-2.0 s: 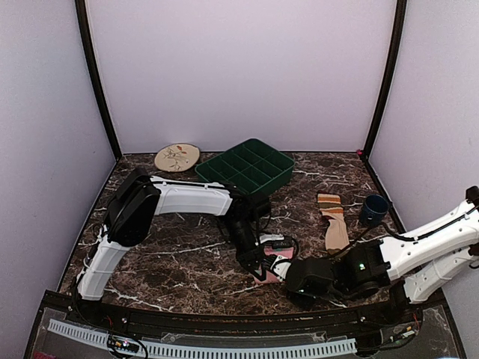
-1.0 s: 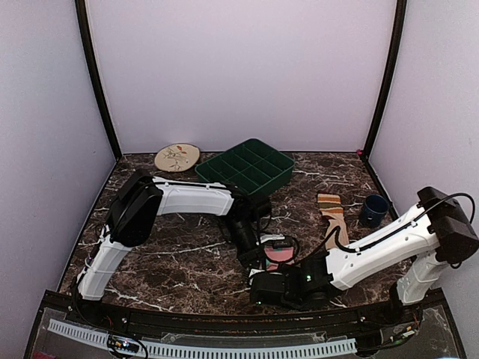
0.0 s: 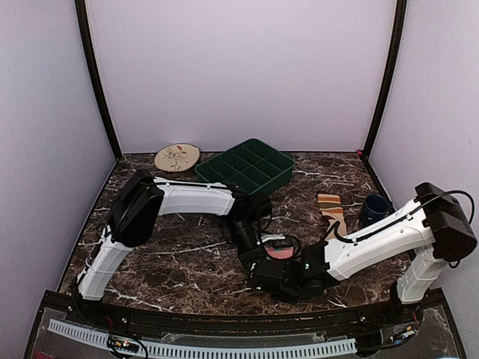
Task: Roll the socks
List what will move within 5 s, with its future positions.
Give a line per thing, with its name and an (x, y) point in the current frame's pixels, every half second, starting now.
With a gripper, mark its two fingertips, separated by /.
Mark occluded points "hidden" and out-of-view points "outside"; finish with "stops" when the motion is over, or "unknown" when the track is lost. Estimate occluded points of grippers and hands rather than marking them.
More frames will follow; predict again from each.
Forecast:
pink sock with teal patches: (273, 264) (273, 263) (273, 261) (271, 258) (269, 256) (267, 255) (268, 256) (270, 256) (271, 256) (271, 259) (271, 262)
robot's left gripper: (264, 279)/(264, 280) (263, 277)/(265, 280) (257, 272)/(260, 276) (252, 265)/(256, 269) (241, 257)/(245, 262) (235, 246)/(240, 254) (232, 243)/(239, 254) (228, 239)/(235, 250) (228, 231)/(236, 247) (246, 239)/(249, 262) (255, 253)/(252, 275)
robot's right gripper: (279, 280)/(280, 278) (279, 281)/(280, 279) (279, 279)/(279, 277) (277, 276)/(277, 274) (273, 271)/(274, 270) (273, 269)/(274, 267) (274, 269)/(275, 268) (274, 270)/(275, 269) (275, 267)/(276, 267) (270, 270)/(271, 270) (270, 272)/(271, 272)

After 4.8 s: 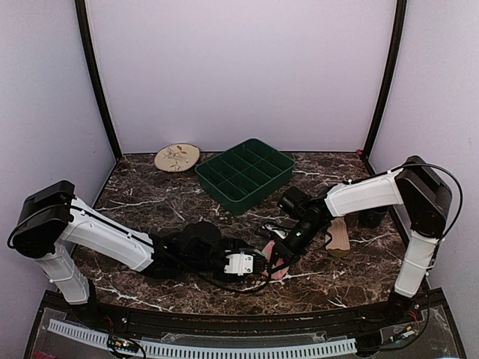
pink sock with teal patches: (272, 260) (271, 263) (273, 263) (274, 263) (270, 264) (267, 267) (271, 272) (270, 269) stops
robot's left gripper: (252, 246)/(252, 269) (259, 255)/(255, 277) (265, 256)/(260, 275) (261, 265)/(260, 269) (257, 266)/(256, 271) (253, 271)/(252, 276) (261, 275)/(260, 280) stops
robot's right gripper: (270, 272)/(271, 271) (270, 274)/(271, 274) (271, 276)/(272, 276) (271, 276)/(272, 276) (268, 273)/(272, 272) (274, 258)/(283, 258) (290, 251)/(302, 247) (294, 258)/(307, 251) (285, 281)/(297, 269) (275, 292)/(287, 272) (274, 290)/(284, 268)

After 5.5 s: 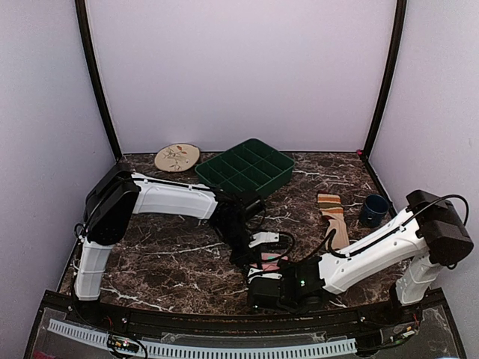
pink sock with teal patches: (269, 267) (269, 267) (269, 267) hidden hidden hidden (260, 257) (261, 258) (263, 260) stops
robot's left gripper: (261, 274)/(260, 277) (260, 273)/(260, 276) (259, 273)/(259, 276) (256, 264)/(257, 271) (246, 262)/(247, 270) (234, 256)/(236, 264) (221, 251)/(225, 261) (233, 246)/(238, 260) (220, 240)/(228, 255) (230, 237)/(237, 258) (243, 249)/(243, 273)
robot's right gripper: (274, 286)/(282, 264) (275, 275)/(277, 268) (275, 274)/(276, 271) (274, 272)/(275, 270) (273, 270)/(275, 268) (274, 267)/(276, 265) (272, 267)/(273, 265) (271, 271)/(272, 269) stops

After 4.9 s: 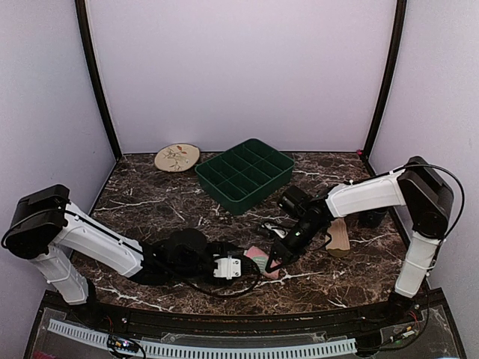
pink sock with teal patches: (263, 262) (263, 264) (264, 265) (265, 266) (266, 267) (263, 267) (250, 251) (238, 188) (212, 143) (204, 150) (204, 149)
robot's left gripper: (242, 248)/(243, 271) (256, 249)/(254, 272) (260, 249)/(258, 271) (263, 253)/(261, 268) (265, 259)/(262, 270) (255, 257)/(253, 268) (238, 245)/(238, 255) (224, 173)/(229, 181) (199, 151)/(204, 156) (193, 158)/(200, 162) (192, 157)/(198, 161)
robot's right gripper: (269, 271)/(270, 271) (269, 274)/(270, 274) (269, 274)/(270, 274) (270, 275)/(271, 274) (273, 276)/(279, 275) (280, 269)/(289, 268) (280, 256)/(290, 255) (274, 237)/(284, 236) (248, 198)/(259, 197) (230, 181)/(241, 179) (235, 197)/(235, 197)

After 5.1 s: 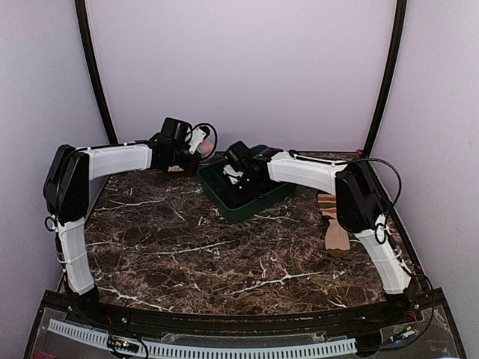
pink sock with teal patches: (204, 149) (208, 167) (214, 209) (221, 218) (229, 220) (231, 224) (231, 227) (232, 230) stops
green divided tray: (247, 183) (242, 217) (245, 221) (246, 224) stops
robot's left gripper: (193, 155)/(199, 159) (196, 167)/(199, 174) (204, 203)/(204, 212) (211, 215)/(211, 224) (221, 210)/(222, 218) (221, 218)/(222, 226) (218, 221)/(219, 229) (220, 226)/(220, 234) (222, 227)/(223, 237) (221, 223)/(223, 239) (222, 217)/(225, 239)
robot's right gripper: (235, 202)/(235, 202) (246, 242)/(246, 242) (256, 249)/(256, 246) (254, 245)/(259, 231) (258, 227)/(268, 212) (270, 224)/(281, 211) (270, 221)/(281, 208) (269, 220)/(281, 207) (271, 216)/(283, 203) stops

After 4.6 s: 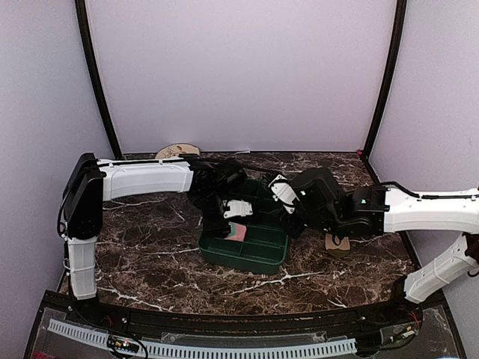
robot's left gripper: (221, 222)/(223, 238) (222, 217)/(225, 239) (222, 213)/(226, 235) (220, 202)/(226, 223) (193, 192)/(203, 202) (180, 208)/(191, 215) (173, 212)/(185, 218) (172, 211)/(184, 217) (173, 211)/(186, 216) (182, 208)/(196, 210) (190, 212)/(203, 213)
robot's right gripper: (271, 214)/(283, 201) (270, 215)/(281, 202) (268, 212)/(280, 199) (263, 212)/(275, 199) (230, 212)/(230, 212) (215, 223)/(215, 223) (214, 229)/(214, 229) (214, 230)/(214, 230) (213, 214)/(215, 211) (243, 210)/(250, 204) (284, 216)/(294, 210)

